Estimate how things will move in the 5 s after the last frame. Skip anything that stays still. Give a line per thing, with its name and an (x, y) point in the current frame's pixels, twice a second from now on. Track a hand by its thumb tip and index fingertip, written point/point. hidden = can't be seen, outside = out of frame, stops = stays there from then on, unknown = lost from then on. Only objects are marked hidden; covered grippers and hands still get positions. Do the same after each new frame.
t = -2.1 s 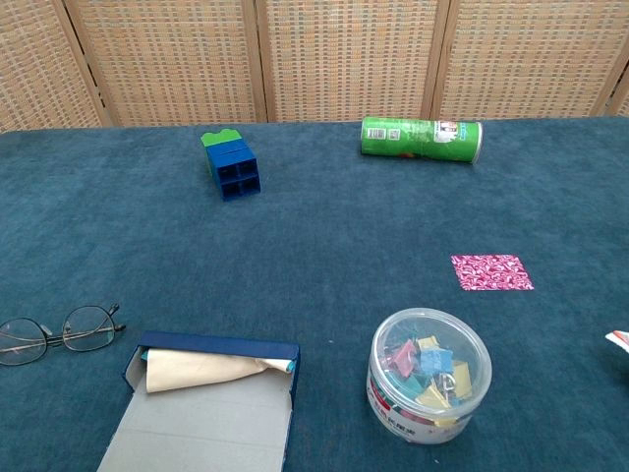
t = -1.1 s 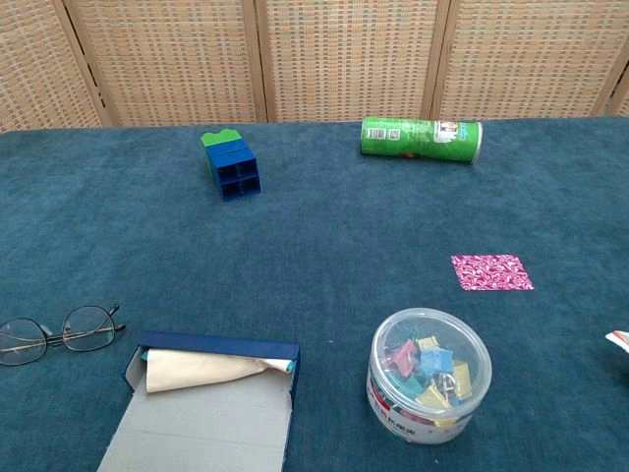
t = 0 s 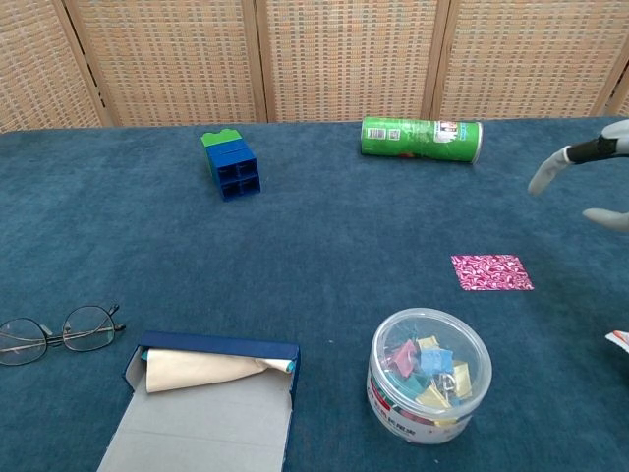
pink patterned playing card: (491, 272) (491, 272) (491, 272) (491, 272) (522, 262) (547, 251) (556, 244) stops
pink patterned playing card: hidden hidden hidden hidden (504, 270) (504, 270) (504, 270) (504, 270) (503, 270) (500, 261) (499, 259)
robot hand: (585, 212)/(533, 192) (543, 259)/(496, 242) (526, 283)/(482, 265) (524, 293)/(483, 275) (551, 284)/(514, 270) (577, 272)/(543, 261) (586, 250)/(553, 238) (565, 268)/(528, 256) (539, 286)/(502, 273) (524, 266)/(493, 256) (523, 260)/(492, 248)

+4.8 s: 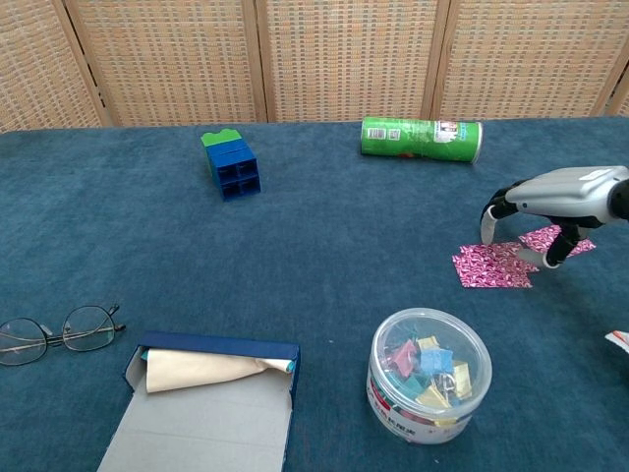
pink patterned playing card: (499, 259) (499, 259) (499, 259) (495, 246) (482, 235) stops
robot hand: (518, 254)/(487, 242) (531, 269)/(498, 256) (541, 281)/(506, 267) (534, 266)/(502, 256) (512, 252)/(483, 240) (522, 252)/(485, 220) (538, 245)/(503, 201) (524, 254)/(496, 215) (504, 275)/(477, 237) (507, 281)/(482, 243) (512, 287)/(487, 249)

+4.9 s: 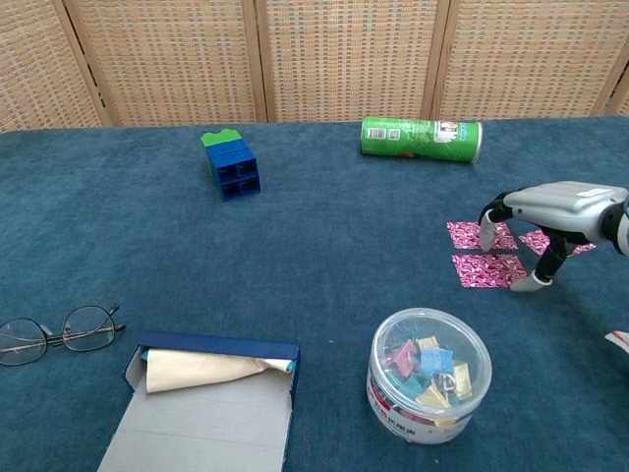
pink patterned playing card: (491, 271) (491, 271) (491, 271) (491, 271) (491, 271) (491, 268) (496, 248) (524, 220) (552, 223) (558, 233) (558, 241)
robot hand: (512, 286)/(486, 249) (513, 289)/(487, 251) (514, 289)/(489, 252) (513, 290)/(489, 253) (512, 290)/(489, 254) (512, 287)/(489, 250) (517, 267)/(493, 230) (545, 238)/(521, 203) (574, 239)/(549, 207) (581, 242)/(549, 203) (570, 239)/(533, 192)

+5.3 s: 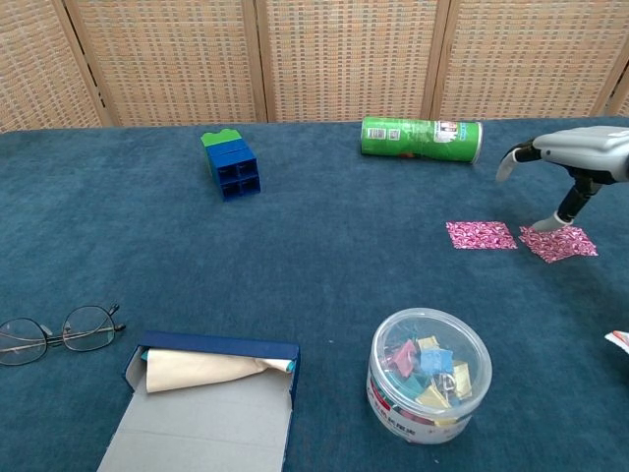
robot hand: (532, 228)/(500, 180) (497, 240)/(471, 195) (504, 248)/(480, 204) (508, 250)/(485, 206) (509, 248)/(484, 206) (506, 245)/(483, 207) (502, 245)/(481, 210) (497, 245)/(478, 212) stops

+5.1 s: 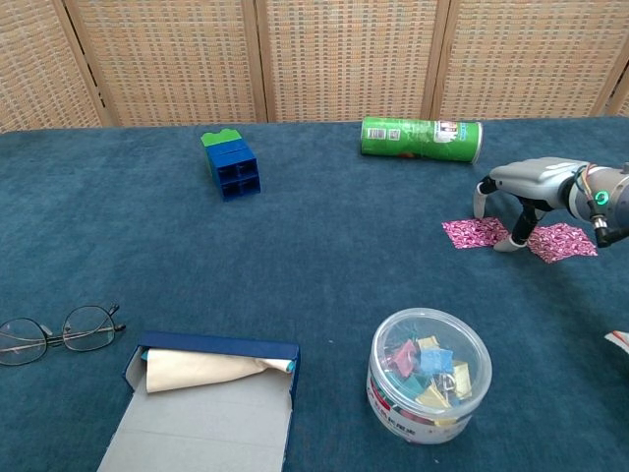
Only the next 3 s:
pink patterned playing card: (478, 232) (478, 232) (491, 221) (528, 217) (552, 225) (555, 237) (555, 238)
robot hand: (495, 248)/(479, 217) (495, 247)/(479, 216) (508, 236)/(491, 205) (546, 232)/(527, 201) (577, 235)/(553, 204) (591, 238)/(559, 201) (591, 230)/(560, 183)

